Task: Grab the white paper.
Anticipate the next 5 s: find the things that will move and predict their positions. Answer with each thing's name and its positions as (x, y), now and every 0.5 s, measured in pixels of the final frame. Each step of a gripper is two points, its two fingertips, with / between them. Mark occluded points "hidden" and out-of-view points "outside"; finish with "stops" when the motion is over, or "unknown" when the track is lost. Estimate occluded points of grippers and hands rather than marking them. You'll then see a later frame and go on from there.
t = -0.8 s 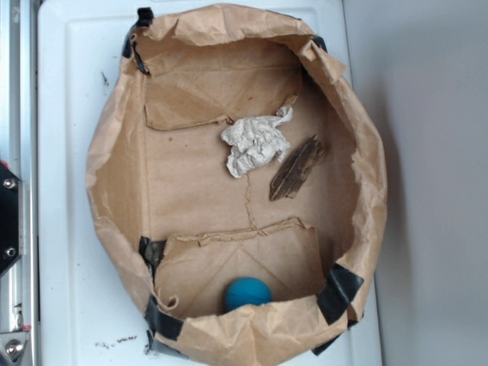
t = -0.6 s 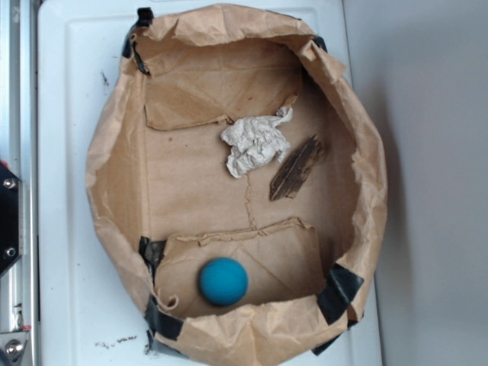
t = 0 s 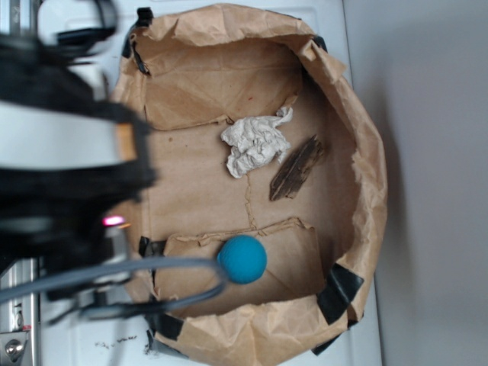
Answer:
crumpled white paper: (255, 143) (255, 143) hidden (255, 143) (254, 143) (253, 144) (251, 151) (251, 157) (252, 161) stops
black robot gripper: (76, 172)/(141, 175) (205, 124)/(273, 134) (239, 124)/(302, 139) (247, 135)/(302, 152) (246, 138)/(296, 155) (242, 140)/(287, 154) (231, 127)/(275, 136) (206, 92)/(265, 100) (203, 87)/(269, 95) (223, 126)/(279, 137) (227, 156)/(274, 172)

